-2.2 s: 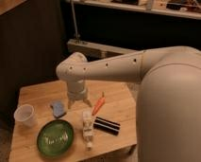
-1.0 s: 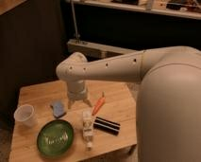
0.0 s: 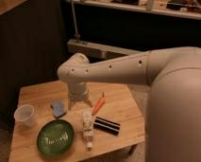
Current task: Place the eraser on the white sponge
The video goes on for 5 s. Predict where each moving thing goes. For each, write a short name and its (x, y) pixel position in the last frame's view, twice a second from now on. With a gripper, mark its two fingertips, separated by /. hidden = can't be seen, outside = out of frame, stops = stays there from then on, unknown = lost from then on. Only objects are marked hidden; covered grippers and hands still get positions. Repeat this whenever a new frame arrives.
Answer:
robot's right gripper: (70, 107)/(90, 104) (85, 112)/(106, 107) (86, 113)/(106, 108) (91, 115)/(107, 109) (93, 116)/(107, 110) (96, 120)/(108, 113) (95, 125)/(108, 114) (97, 128)/(110, 117) (97, 129)/(109, 118) (98, 129)/(109, 118) (101, 128)/(107, 122)

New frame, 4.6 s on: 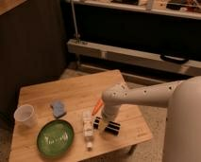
black eraser with white stripes: (107, 126) (106, 126) (106, 126) (104, 111) (95, 94) (76, 86) (57, 93) (48, 107) (57, 110) (59, 108) (60, 107)
robot's right gripper: (99, 129)/(110, 118) (101, 128)/(106, 123) (103, 126)/(104, 125) (102, 110)/(103, 110) (92, 90)/(93, 89) (71, 84)/(72, 83) (53, 92)/(54, 92) (47, 107)/(48, 106) (56, 109)/(57, 108) (59, 106)/(60, 105) (59, 106)/(60, 105)

